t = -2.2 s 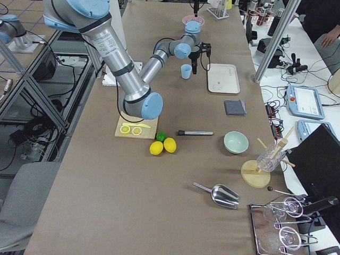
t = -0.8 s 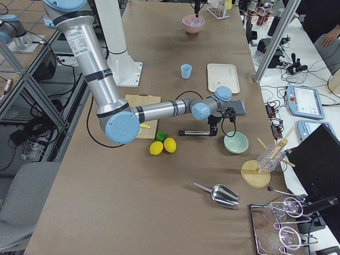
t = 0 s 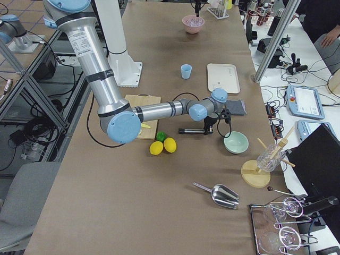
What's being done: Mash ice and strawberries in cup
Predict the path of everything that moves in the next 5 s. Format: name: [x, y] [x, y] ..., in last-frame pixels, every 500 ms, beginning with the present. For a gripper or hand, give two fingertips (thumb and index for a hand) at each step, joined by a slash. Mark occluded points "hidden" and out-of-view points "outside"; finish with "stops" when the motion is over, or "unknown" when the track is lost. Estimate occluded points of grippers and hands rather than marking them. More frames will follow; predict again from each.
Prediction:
steel muddler with black tip: [195, 131] [197, 109] [199, 88] [200, 69] [196, 59] [192, 49] [191, 48] [193, 53] stops
robot's right gripper: [205, 129]/[206, 135] [211, 119]/[212, 122] [213, 88]/[215, 91] [208, 59]/[211, 62] [205, 44]/[208, 46] [196, 34]/[199, 36] [197, 40]/[200, 42] [197, 45]/[200, 48] [195, 49]/[198, 52] [194, 53]/[197, 56] [194, 52]/[197, 55]

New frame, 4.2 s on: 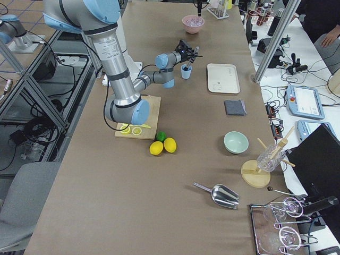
steel muddler with black tip: [191, 59] [192, 57] [193, 55] [192, 56] [192, 57] [193, 55] [194, 53] [196, 64] [199, 79] [201, 95] [199, 109]
robot's right gripper: [195, 52]/[197, 54] [194, 53]/[196, 56] [196, 49]/[198, 51] [196, 47]/[199, 50] [194, 52]/[196, 54] [194, 52]/[196, 55] [196, 49]/[199, 51] [204, 43]/[206, 46] [210, 63]/[212, 66] [211, 93]/[212, 96] [206, 115]/[207, 118]

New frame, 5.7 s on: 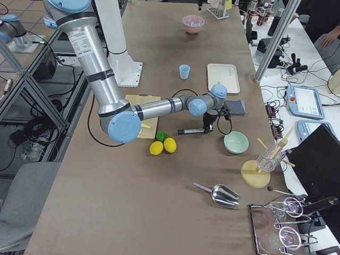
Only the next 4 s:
hand on the left: outside [304, 17]/[300, 18] [302, 18]/[298, 19] [299, 20]/[295, 22] stops
robot's left gripper: [198, 7]/[199, 13] [198, 4]/[200, 9] outside/[199, 4] outside/[200, 1] outside/[200, 1] outside/[200, 0] outside stops
robot's right gripper: [204, 130]/[205, 133] [205, 132]/[206, 136] [213, 129]/[214, 141] [217, 142]/[219, 157] [213, 152]/[216, 171] [202, 162]/[204, 181] [197, 162]/[199, 182] stops

